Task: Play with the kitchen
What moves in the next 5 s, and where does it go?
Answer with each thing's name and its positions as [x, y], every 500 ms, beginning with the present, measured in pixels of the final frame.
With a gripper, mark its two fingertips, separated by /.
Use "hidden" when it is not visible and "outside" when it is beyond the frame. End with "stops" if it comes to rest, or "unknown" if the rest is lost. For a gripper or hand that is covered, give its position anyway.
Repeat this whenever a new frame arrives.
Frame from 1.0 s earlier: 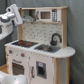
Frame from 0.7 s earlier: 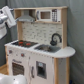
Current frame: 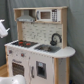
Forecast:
white robot gripper: [4, 20]/[9, 29] [1, 27]/[6, 34] [0, 31]/[3, 38] [0, 35]/[3, 41] [0, 39]/[4, 44] [0, 43]/[4, 47] [1, 46]/[6, 49] [3, 49]/[9, 50] [6, 50]/[12, 52] [7, 51]/[13, 52] [8, 51]/[13, 52]

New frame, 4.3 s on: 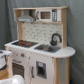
white robot gripper: [7, 51]/[13, 52] [8, 51]/[13, 52] [8, 51]/[12, 52] [9, 51]/[12, 52] [9, 51]/[12, 52] [9, 51]/[12, 53] [9, 50]/[12, 53] [9, 50]/[11, 53] [9, 50]/[11, 53] stops

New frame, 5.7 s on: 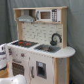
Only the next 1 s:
white robot gripper: [10, 49]/[11, 54] [9, 49]/[10, 55] [6, 48]/[9, 56]

